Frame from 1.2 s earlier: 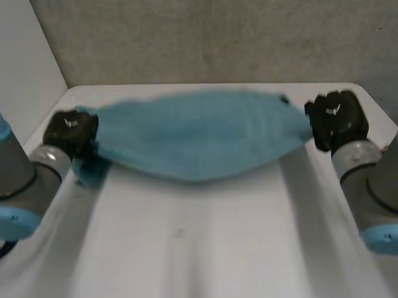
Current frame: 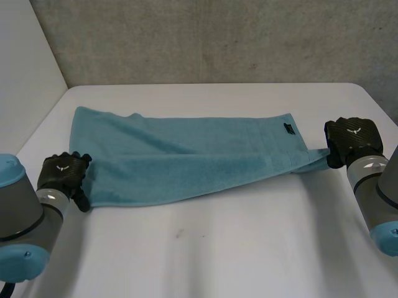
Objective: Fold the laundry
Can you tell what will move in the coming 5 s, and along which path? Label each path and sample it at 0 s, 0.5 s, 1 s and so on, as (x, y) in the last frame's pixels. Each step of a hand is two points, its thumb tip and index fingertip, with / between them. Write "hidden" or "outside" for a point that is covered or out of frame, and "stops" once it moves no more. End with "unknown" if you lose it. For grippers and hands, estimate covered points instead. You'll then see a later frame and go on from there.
teal towel: (183, 156) (186, 156) (190, 171) (181, 92) (187, 105) (196, 157) (196, 154) (206, 176) (210, 173) (210, 163) (211, 165)
left robot hand: (85, 208)/(89, 160) (76, 194)/(77, 180) (57, 201)/(65, 184) (33, 108)/(41, 92) (57, 120)/(63, 105) (79, 194)/(85, 170) (63, 193)/(64, 176) (31, 214)/(41, 193) (56, 181)/(69, 157) (87, 144)/(100, 112) (90, 162)/(102, 113)
right robot hand: (333, 163)/(330, 148) (339, 172)/(331, 155) (356, 198)/(335, 176) (378, 95)/(363, 81) (358, 104)/(350, 89) (353, 172)/(346, 154) (365, 176)/(359, 159) (389, 206)/(383, 185) (371, 176)/(365, 154) (347, 140)/(341, 109) (351, 160)/(343, 115)

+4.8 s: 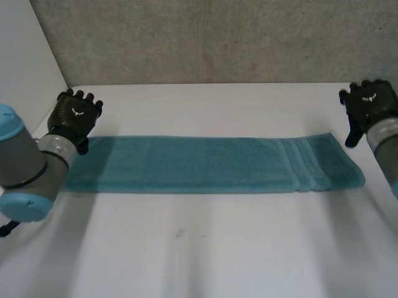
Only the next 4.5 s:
teal towel: (211, 165) (211, 165) (214, 165) (216, 168) (217, 171) (218, 174) (220, 174) (219, 174) (189, 175) (191, 176)
left robot hand: (83, 151)/(99, 104) (106, 185)/(109, 132) (104, 186)/(106, 133) (102, 186)/(105, 132) (101, 186)/(104, 132) (113, 184)/(118, 130) (156, 176)/(165, 121) (146, 160)/(149, 102) (129, 146)/(128, 89) (169, 184)/(172, 134)
right robot hand: (349, 144)/(343, 94) (355, 193)/(345, 160) (378, 181)/(373, 163) (310, 180)/(297, 157) (218, 183)/(196, 149) (213, 166)/(190, 120) (298, 201)/(287, 165) (283, 182)/(273, 163) (163, 198)/(141, 164) (209, 186)/(197, 141)

